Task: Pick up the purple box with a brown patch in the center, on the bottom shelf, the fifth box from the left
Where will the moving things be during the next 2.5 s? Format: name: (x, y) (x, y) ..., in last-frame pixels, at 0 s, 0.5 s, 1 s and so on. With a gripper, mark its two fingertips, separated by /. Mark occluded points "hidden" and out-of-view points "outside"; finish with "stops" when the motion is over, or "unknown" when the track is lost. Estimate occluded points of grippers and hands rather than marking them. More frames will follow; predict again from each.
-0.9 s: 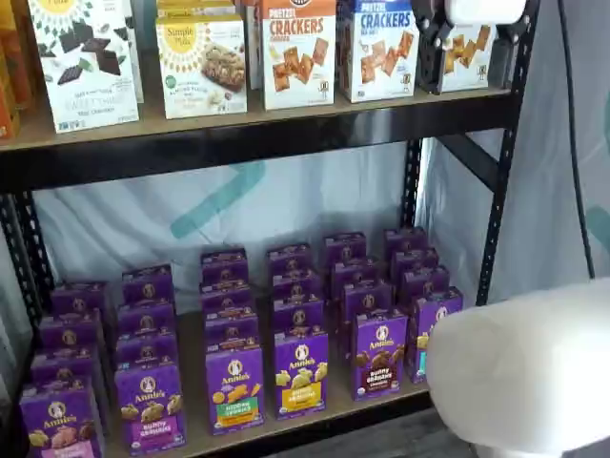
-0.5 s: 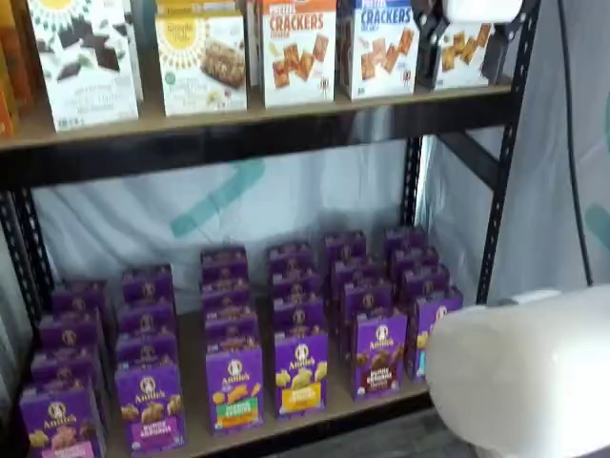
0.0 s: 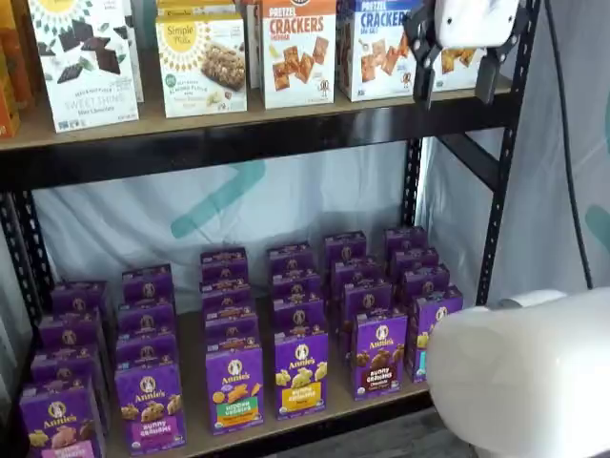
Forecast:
robot gripper: (423, 107)/(486, 102) (413, 150)/(473, 144) (405, 200)/(463, 195) (395, 260)/(445, 254) (382, 292)/(428, 286) (370, 317)/(411, 310)

